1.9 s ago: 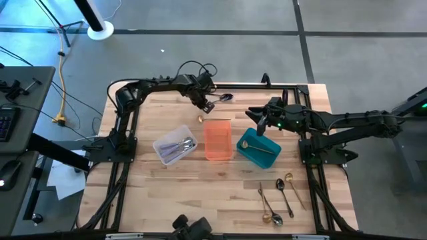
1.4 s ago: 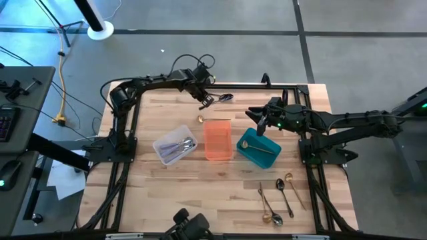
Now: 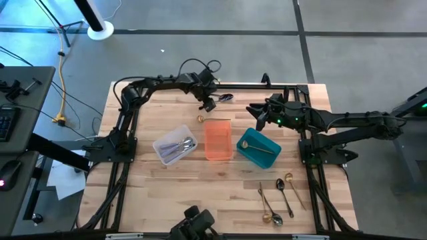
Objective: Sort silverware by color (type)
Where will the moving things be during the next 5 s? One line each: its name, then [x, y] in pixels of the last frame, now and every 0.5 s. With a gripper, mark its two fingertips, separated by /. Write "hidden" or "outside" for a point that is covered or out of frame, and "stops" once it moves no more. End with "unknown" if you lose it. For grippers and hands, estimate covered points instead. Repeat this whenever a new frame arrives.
robot's left gripper: [209, 101]/[212, 106] [209, 102]/[211, 105] [210, 106]/[210, 106] [208, 106]/[208, 106] [208, 102]/[208, 102] [206, 107]/[206, 107] [204, 110]/[204, 110] [208, 99]/[208, 100] [208, 104]/[210, 107] [209, 104]/[210, 108] [209, 108]/[209, 108]

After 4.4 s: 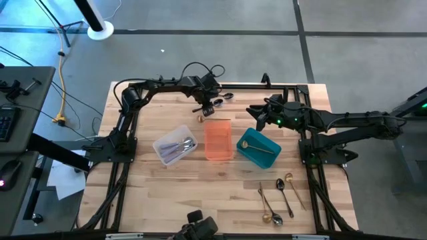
black spoon: [208, 106] [208, 107] [207, 105] [205, 99] [202, 92] [191, 101] [183, 112] [189, 112] [191, 112] [200, 116] [211, 125]
robot's left gripper: [209, 104]/[210, 108] [209, 108]/[209, 108] [208, 107]/[208, 107] [207, 98]/[207, 98] [212, 84]/[212, 84] [191, 103]/[191, 103] [184, 112]/[184, 112] [191, 112]/[191, 112] [192, 112]/[192, 112] [199, 113]/[199, 113] [215, 129]/[215, 129]
robot's right gripper: [247, 108]/[250, 106] [247, 108]/[250, 106] [247, 108]/[250, 106] [247, 109]/[250, 107] [247, 111]/[249, 108] [243, 116]/[244, 113] [241, 117]/[242, 114] [235, 120]/[236, 116] [235, 120]/[236, 115] [232, 120]/[232, 115] [221, 124]/[220, 119]

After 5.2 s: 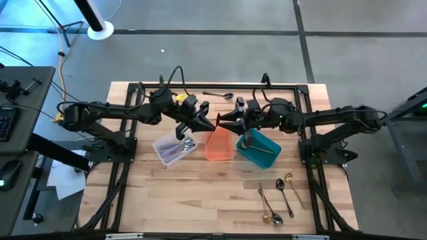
black spoon: [213, 128] [214, 127] [216, 123] [218, 121] [219, 120] [220, 119] [229, 120] [234, 120] [234, 121] [234, 121] [221, 122]
robot's left gripper: [216, 129]/[216, 129] [216, 128]/[216, 128] [218, 125]/[218, 125] [219, 121]/[219, 121] [220, 118]/[220, 119] [213, 109]/[212, 113] [185, 101]/[185, 104] [181, 105]/[181, 108] stops
robot's right gripper: [219, 124]/[218, 119] [219, 126]/[218, 120] [216, 124]/[216, 119] [216, 123]/[216, 118] [216, 117]/[216, 116] [217, 116]/[217, 116] [230, 110]/[230, 110] [231, 117]/[231, 117] [231, 120]/[231, 120] [231, 121]/[231, 121] [218, 120]/[218, 120]

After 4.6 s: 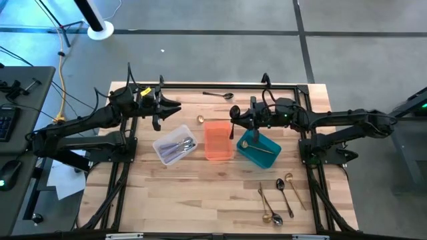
black spoon: [234, 121] [218, 122] [216, 135] [217, 139] [218, 139] stops
robot's right gripper: [231, 120]/[231, 120] [215, 121]/[215, 121] [212, 133]/[212, 133] [214, 136]/[214, 136] [215, 138]/[215, 138] [215, 137]/[215, 137] [214, 137]/[216, 135] [213, 138]/[217, 135] [212, 136]/[216, 132] [223, 126]/[225, 121] [237, 120]/[239, 114]

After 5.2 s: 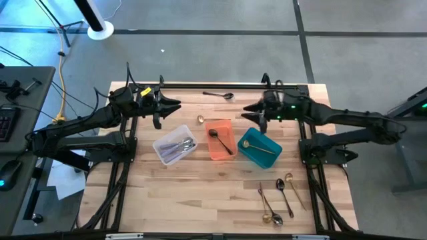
black spoon: [284, 197] [284, 197] [284, 197] [284, 197] [284, 197] [284, 197] [284, 197] [285, 197] [283, 197] [280, 197] [261, 177]
robot's right gripper: [242, 114]/[243, 109] [244, 110]/[246, 105] [244, 110]/[246, 105] [245, 120]/[245, 116] [280, 174]/[285, 171] [281, 199]/[288, 197] [282, 196]/[288, 194] [286, 193]/[286, 192] [285, 193]/[285, 193] [279, 194]/[279, 194] [258, 183]/[258, 183]

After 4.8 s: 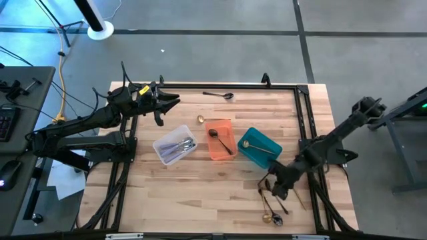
black spoon: [276, 195] [239, 149] [228, 115] [225, 111] [225, 111] [221, 109] [220, 110] [215, 107] [211, 103] [207, 100] [206, 109]
robot's left gripper: [179, 96]/[180, 99] [180, 97]/[180, 99] [182, 100]/[182, 104] [191, 103]/[191, 107] [196, 105]/[197, 109] [214, 108]/[214, 115] [224, 108]/[224, 118] [223, 110]/[223, 110] [222, 107]/[222, 107] [209, 105]/[209, 105] [209, 114]/[209, 114]
robot's right gripper: [273, 194]/[273, 194] [238, 150]/[238, 150] [228, 116]/[228, 116] [225, 112]/[225, 112] [225, 112]/[225, 112] [221, 110]/[221, 110] [219, 110]/[219, 110] [219, 107]/[219, 107] [220, 108]/[221, 104] [237, 110]/[240, 100] [247, 112]/[251, 103]

